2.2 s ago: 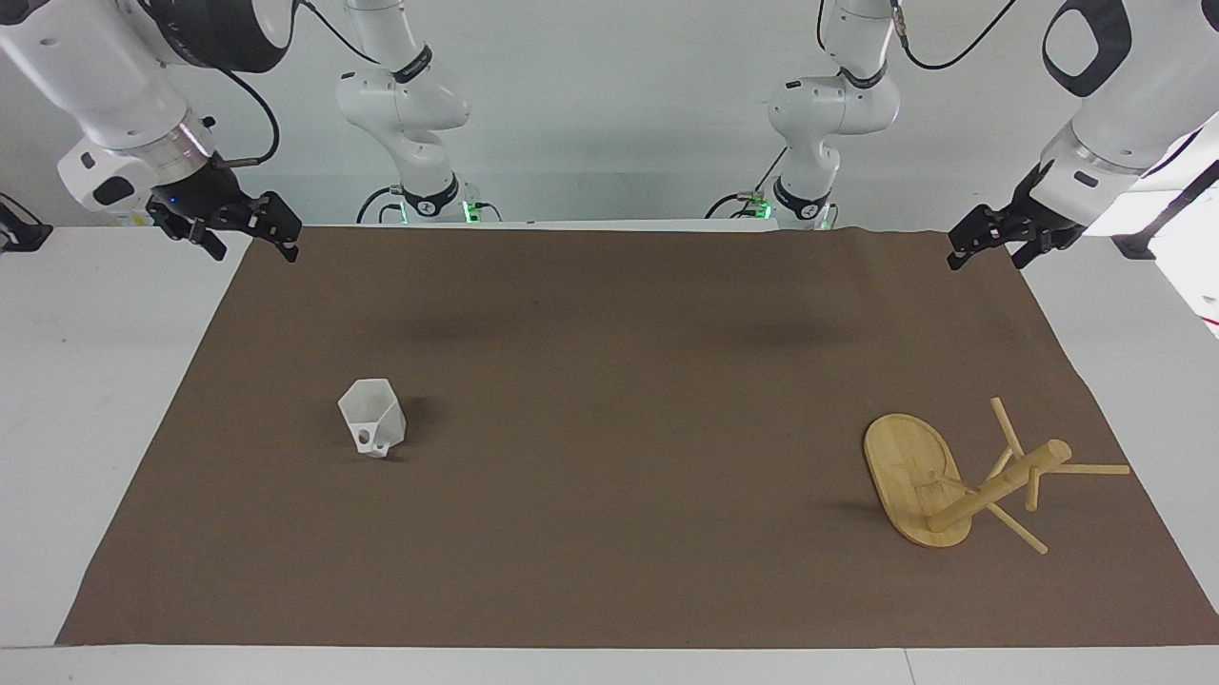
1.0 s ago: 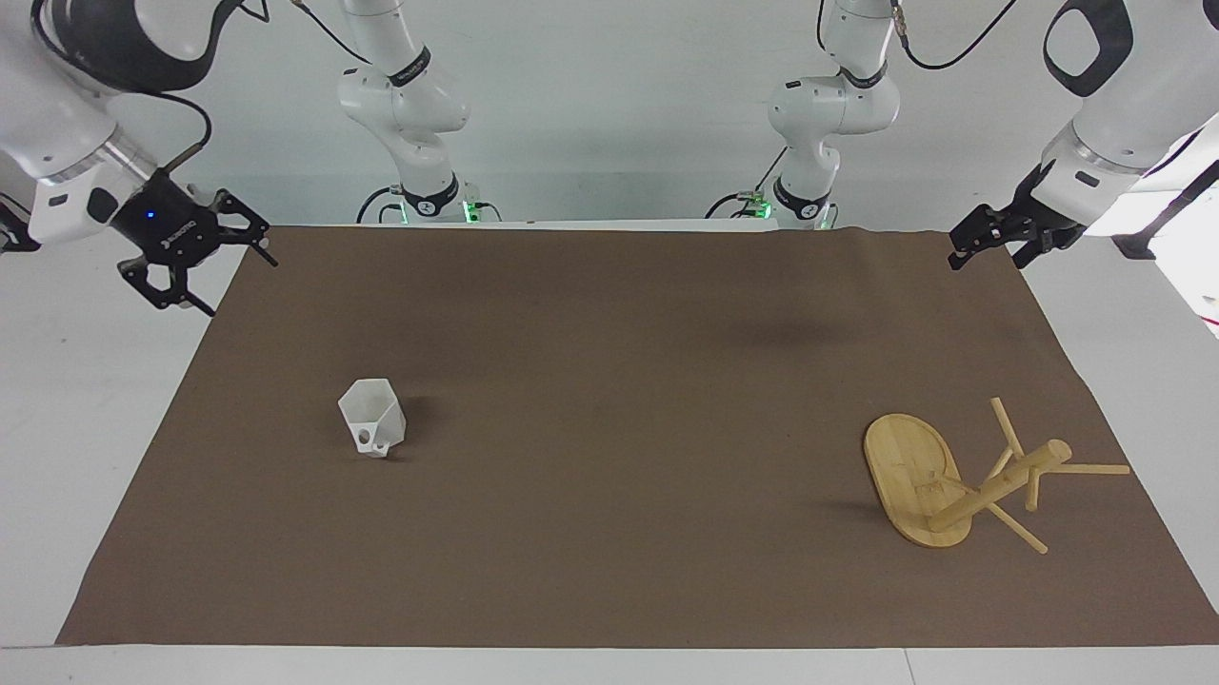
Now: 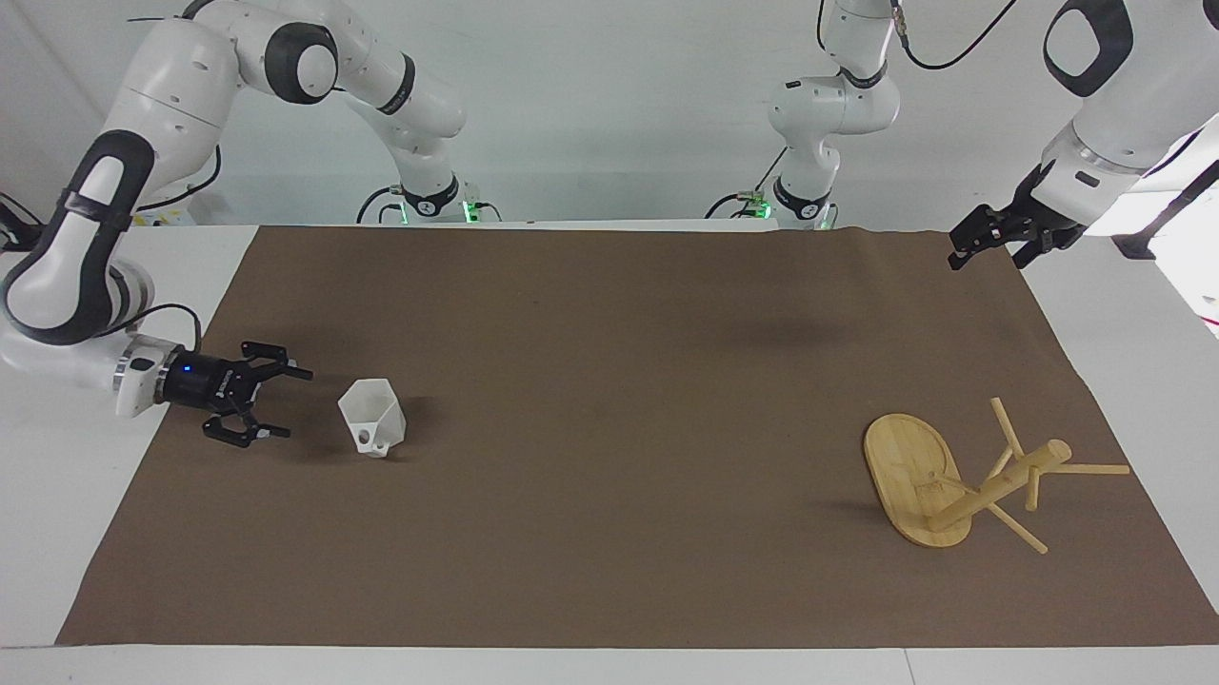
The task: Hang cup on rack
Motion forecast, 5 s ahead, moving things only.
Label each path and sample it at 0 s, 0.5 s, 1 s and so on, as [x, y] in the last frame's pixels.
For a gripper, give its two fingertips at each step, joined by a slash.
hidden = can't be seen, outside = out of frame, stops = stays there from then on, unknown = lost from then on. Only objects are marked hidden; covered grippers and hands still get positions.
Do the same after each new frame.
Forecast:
white faceted cup: [373, 417] [373, 417] [373, 417] [373, 417] [373, 417] [373, 417] [377, 415] [446, 415] [592, 396] [711, 359] [744, 344]
robot's left gripper: [958, 264]/[1018, 261] [958, 264]/[1018, 261] [958, 264]/[1018, 261] [958, 264]/[1018, 261] [958, 264]/[1018, 261] [958, 264]/[1018, 261] [958, 264]/[1018, 261] [958, 264]/[1018, 261] [956, 264]/[1016, 262] [915, 285]/[976, 280] [780, 338]/[834, 322]
robot's right gripper: [291, 433]/[312, 380] [315, 436]/[332, 387] [335, 439]/[350, 391] [357, 447]/[372, 399] [364, 449]/[378, 402] [378, 448]/[391, 401] [395, 444]/[406, 402] [455, 450]/[463, 410] [626, 434]/[636, 387] [726, 391]/[730, 349] [755, 377]/[759, 337]

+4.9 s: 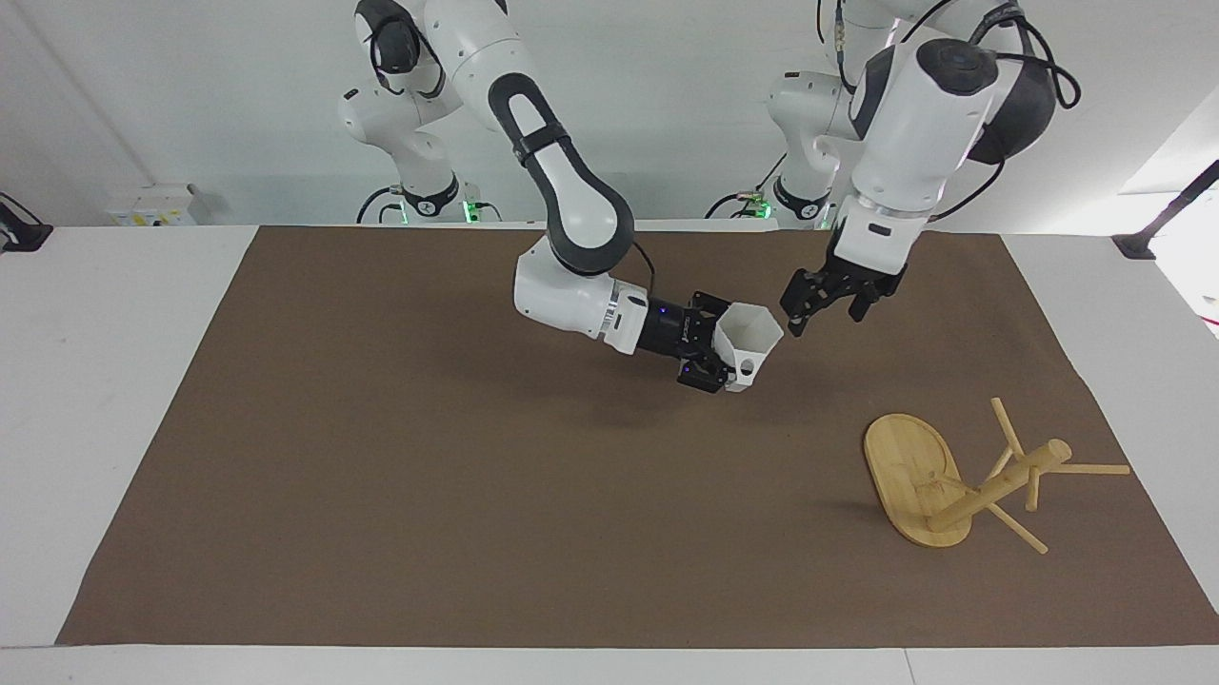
white faceted cup: [745, 342] [741, 350] [741, 350] [747, 358] [769, 380] [828, 413] [881, 452] [898, 472] [907, 474] [929, 488] [937, 493]
robot's left gripper: [800, 331]/[855, 317] [768, 341]/[816, 321] [761, 342]/[774, 337] [762, 341]/[765, 340] [795, 364]/[797, 362] [841, 385]/[842, 384] [895, 441]/[896, 440] [907, 455]/[907, 453] [907, 452]/[907, 451] [936, 449]/[936, 445] [983, 412]/[992, 380]
robot's right gripper: [756, 376]/[759, 336] [752, 382]/[756, 341] [751, 383]/[755, 342] [748, 386]/[754, 342] [673, 424]/[681, 368] [458, 431]/[464, 375] [295, 387]/[329, 331] [261, 321]/[321, 285] [278, 273]/[345, 266] [251, 253]/[315, 256] [239, 250]/[302, 255]

